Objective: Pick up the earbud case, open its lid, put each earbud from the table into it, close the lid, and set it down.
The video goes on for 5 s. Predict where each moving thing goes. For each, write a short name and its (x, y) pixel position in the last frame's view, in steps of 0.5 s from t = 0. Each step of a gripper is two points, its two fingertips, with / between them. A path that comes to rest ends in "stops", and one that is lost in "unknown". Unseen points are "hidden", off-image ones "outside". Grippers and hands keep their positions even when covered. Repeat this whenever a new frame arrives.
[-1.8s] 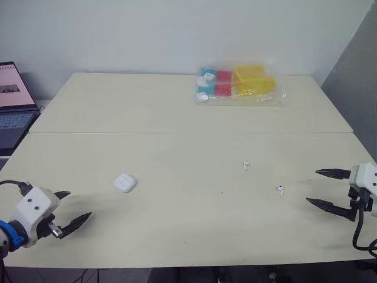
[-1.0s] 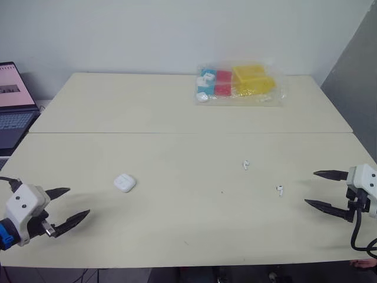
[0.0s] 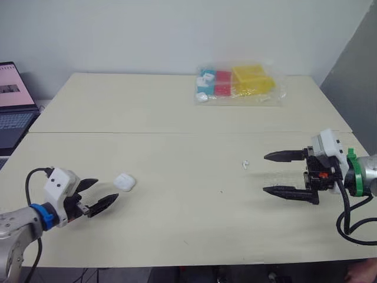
white earbud case: (125, 183) (125, 183) (126, 182) (127, 183) (186, 182) (209, 177) (210, 176) (209, 174) (223, 172) (236, 170) (231, 173)
left gripper: (98, 180)/(118, 194) (114, 180)/(132, 193) (120, 174)/(137, 188) (123, 175)/(137, 188) (185, 172)/(193, 192) (214, 165)/(215, 189) (215, 163)/(214, 189) (214, 161)/(214, 186) (208, 160)/(213, 185) (203, 159)/(211, 184) (208, 157)/(217, 180)
right gripper: (263, 157)/(263, 189) (248, 163)/(251, 195) (242, 165)/(245, 199) (240, 169)/(244, 204) (244, 162)/(242, 193) (220, 170)/(210, 185) (212, 172)/(201, 185) (210, 177)/(206, 182) (224, 171)/(222, 179) (239, 166)/(238, 176) (234, 167)/(234, 179)

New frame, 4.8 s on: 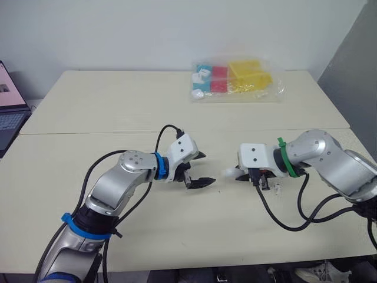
white earbud case: (233, 173) (229, 173) (226, 173) (224, 174) (225, 171) (224, 166) (221, 164) (219, 164) (219, 165) (214, 162) (209, 160)
left gripper: (206, 156)/(216, 180) (211, 160)/(219, 179) (216, 165)/(222, 178) (219, 168)/(224, 179) (220, 167)/(225, 177) (219, 163)/(224, 172) (216, 161)/(221, 170) (214, 162)/(219, 171) (214, 165)/(219, 174) (209, 163)/(214, 171) (203, 162)/(209, 169)
right gripper: (236, 167)/(235, 179) (232, 167)/(232, 179) (229, 167)/(229, 179) (227, 167)/(227, 180) (234, 161)/(236, 182) (238, 147)/(241, 178) (224, 136)/(223, 169) (223, 135)/(223, 168) (231, 140)/(231, 172) (253, 161)/(252, 185) (276, 182)/(272, 198)

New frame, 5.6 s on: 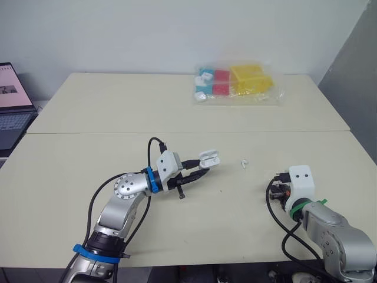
white earbud case: (209, 159) (206, 162) (204, 165) (204, 166) (203, 169) (204, 170) (204, 170) (205, 168) (210, 155) (211, 146) (211, 146)
white earbud: hidden hidden (293, 204) (298, 202) (300, 202) (299, 201) (298, 201) (290, 193) (250, 159) (218, 138) (217, 139)
left gripper: (204, 161)/(209, 169) (201, 164)/(207, 172) (199, 166)/(204, 174) (198, 167)/(204, 175) (198, 170)/(204, 178) (199, 171)/(205, 179) (199, 172)/(205, 180) (200, 169)/(206, 177) (204, 157)/(211, 165) (206, 148)/(213, 156) (206, 149)/(214, 156)
right gripper: (278, 187)/(277, 193) (283, 195)/(283, 202) (287, 200)/(289, 208) (294, 194)/(297, 206) (298, 185)/(302, 205) (294, 190)/(296, 210) (293, 193)/(294, 208) (286, 189)/(287, 197) (248, 154)/(246, 161) (218, 133)/(213, 140) (217, 133)/(212, 140)

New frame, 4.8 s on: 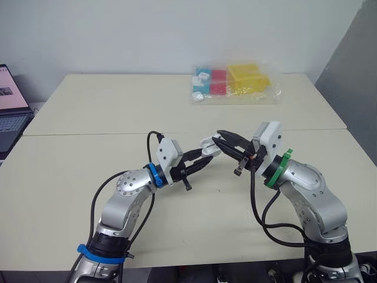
white earbud case: (211, 146) (211, 147) (212, 147) (207, 148) (204, 151) (205, 151) (205, 152) (203, 156) (201, 159) stops
white earbud: (217, 137) (217, 141) (217, 145) (212, 148) (209, 150) (210, 151) (211, 151) (209, 155) (207, 158) stops
white earbud: hidden hidden (243, 163) (243, 163) hidden hidden (252, 176) (277, 193) (291, 201) stops
left gripper: (206, 149)/(213, 156) (207, 149)/(214, 157) (207, 149)/(214, 157) (202, 150)/(208, 158) (199, 152)/(206, 160) (200, 153)/(207, 160) (200, 153)/(207, 161) (198, 157)/(205, 165) (197, 160)/(203, 168) stops
right gripper: (217, 131)/(211, 138) (217, 136)/(213, 143) (221, 139)/(211, 155) (243, 144)/(229, 158) (248, 153)/(238, 162) (245, 162)/(241, 169) (252, 172)/(250, 179) (274, 190)/(275, 197) (283, 197)/(287, 205) (281, 192)/(285, 204) (291, 194)/(291, 206)

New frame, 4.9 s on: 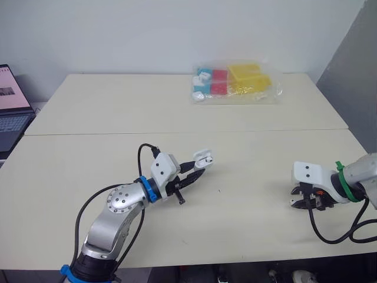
white earbud case: (203, 160) (206, 160) (205, 160) (204, 160) (205, 155) (208, 149) (209, 147) (210, 147) stops
white earbud: (209, 159) (211, 160) (211, 159) (210, 160) (211, 154) hidden hidden hidden hidden hidden (217, 144)
white earbud: (293, 202) (293, 202) (293, 202) (292, 200) (260, 174) (223, 143) (205, 134) (205, 141) (205, 144) (206, 146) (209, 147)
left gripper: (199, 162)/(205, 169) (201, 162)/(208, 170) (201, 162)/(207, 169) (200, 162)/(207, 169) (201, 157)/(208, 164) (204, 151)/(211, 158) (205, 148)/(213, 155) stops
right gripper: (290, 193)/(291, 206) (293, 195)/(292, 206) (290, 195)/(289, 206) (289, 196)/(288, 205) (257, 170)/(256, 179) (221, 139)/(217, 147) (205, 129)/(199, 136) (205, 136)/(199, 144) (206, 139)/(197, 150) (210, 139)/(198, 153) (216, 134)/(203, 150)

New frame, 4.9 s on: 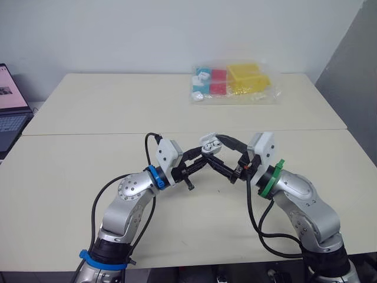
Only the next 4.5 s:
white earbud case: (211, 144) (214, 147) (217, 151) (218, 155) (218, 154) (218, 155) (218, 158) (219, 168) (210, 173) (210, 173)
white earbud: (216, 144) (220, 147) (223, 150) (223, 154) (224, 154) (224, 153) hidden hidden hidden hidden
white earbud: (208, 147) (212, 150) (214, 153) (215, 157) (215, 157) (216, 156) hidden hidden hidden hidden
left gripper: (206, 147)/(213, 154) (209, 149)/(216, 157) (212, 152)/(219, 160) (212, 156)/(219, 164) (212, 155)/(219, 163) (213, 155)/(219, 163) (212, 155)/(219, 164) (215, 169)/(219, 172) (209, 176)/(212, 177) (173, 170)/(184, 186)
right gripper: (216, 136)/(201, 153) (218, 129)/(211, 139) (219, 128)/(218, 130) (216, 144)/(216, 147) (214, 141)/(213, 144) (212, 140)/(211, 142) (214, 148)/(213, 150) (228, 164)/(227, 165) (241, 174)/(240, 176) (248, 164)/(246, 182)

